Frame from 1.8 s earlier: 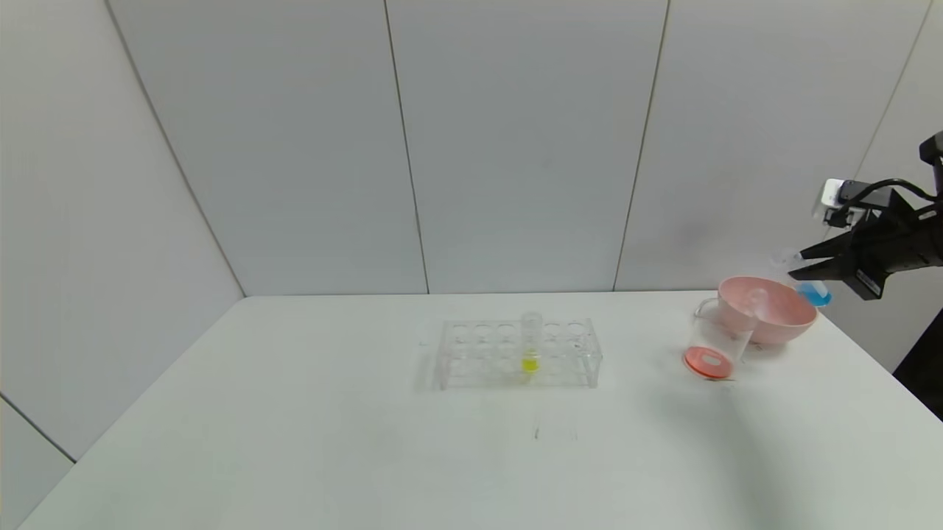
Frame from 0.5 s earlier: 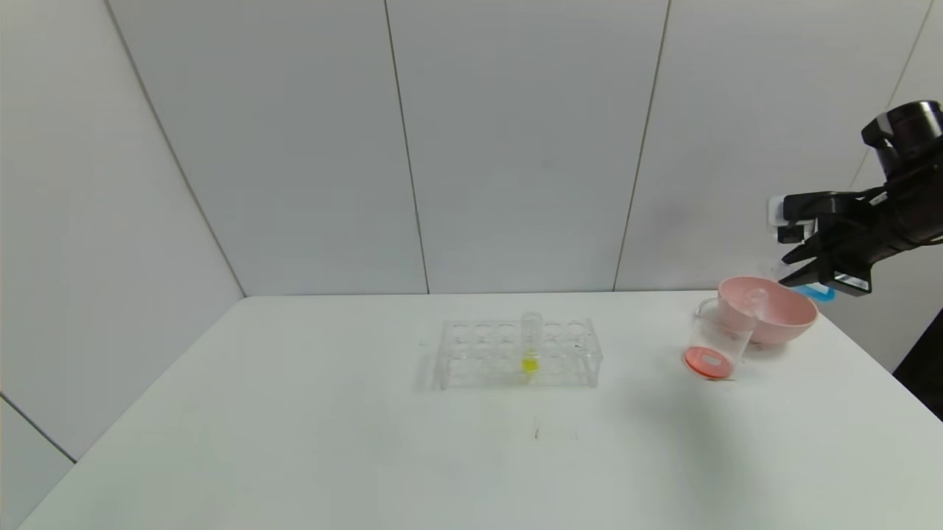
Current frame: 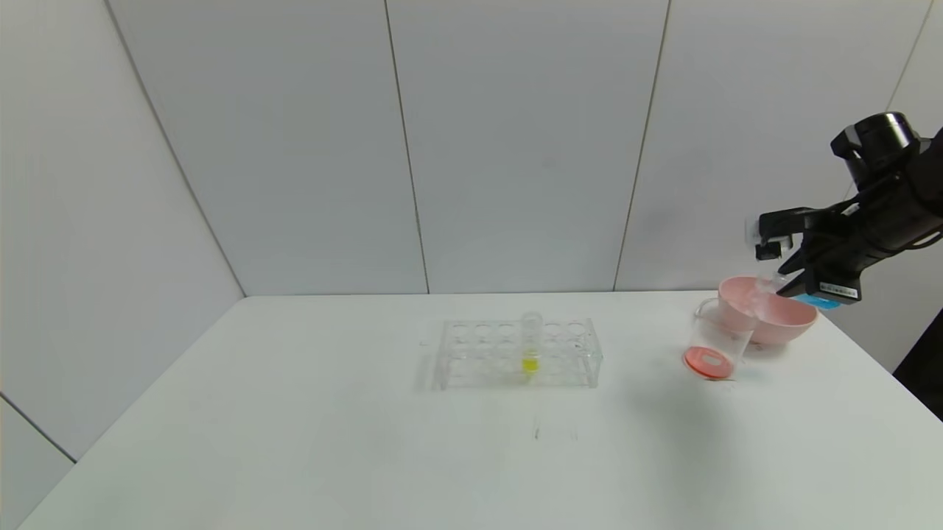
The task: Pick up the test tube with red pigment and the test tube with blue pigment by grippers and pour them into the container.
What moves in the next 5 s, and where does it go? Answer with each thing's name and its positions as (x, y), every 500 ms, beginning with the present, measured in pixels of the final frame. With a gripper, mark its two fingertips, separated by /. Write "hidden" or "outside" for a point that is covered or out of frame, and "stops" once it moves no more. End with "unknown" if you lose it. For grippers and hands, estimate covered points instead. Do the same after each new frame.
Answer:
test tube with blue pigment: (799, 292) (799, 293) (801, 289) (803, 285) (807, 272) (811, 261) (816, 252) (820, 252) (823, 251) (818, 246) (751, 240)
robot's right gripper: (781, 291)/(780, 276) (781, 293)/(780, 278) (786, 295)/(784, 279) (780, 290)/(778, 274) (783, 279)/(779, 264) (791, 267)/(785, 251) (785, 265)/(778, 249) (790, 265)/(784, 249) (792, 266)/(786, 250) (794, 259)/(789, 243) (731, 242)/(734, 227)

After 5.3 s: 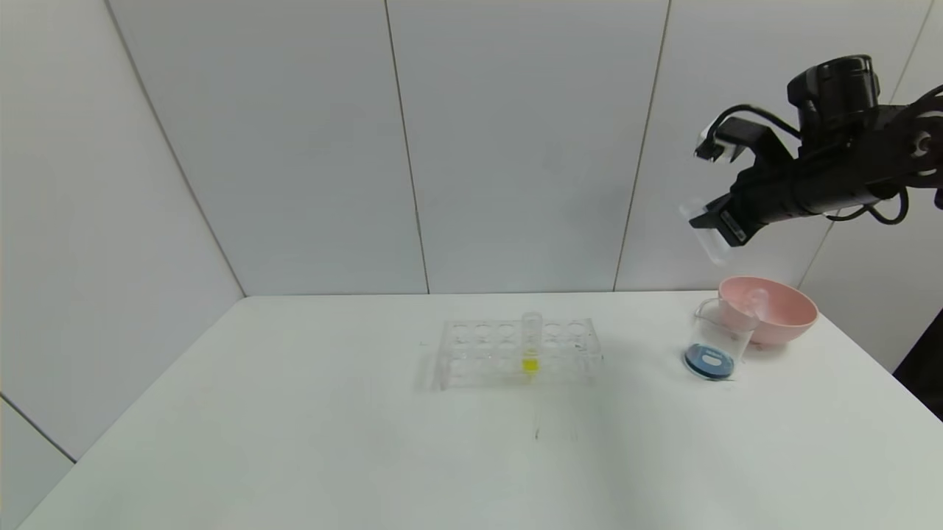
test tube with blue pigment: (706, 233) (725, 210) (808, 223) (838, 241) (799, 258) (772, 276) (762, 285) (754, 295) stops
robot's right gripper: (698, 222)/(708, 211) (718, 185)/(734, 182) (804, 197)/(821, 197) (854, 215)/(871, 216) (795, 238)/(809, 238) (778, 254)/(791, 255) (768, 255)/(800, 257) (745, 250)/(790, 254) (719, 243)/(774, 246) (829, 218)/(903, 220) outside

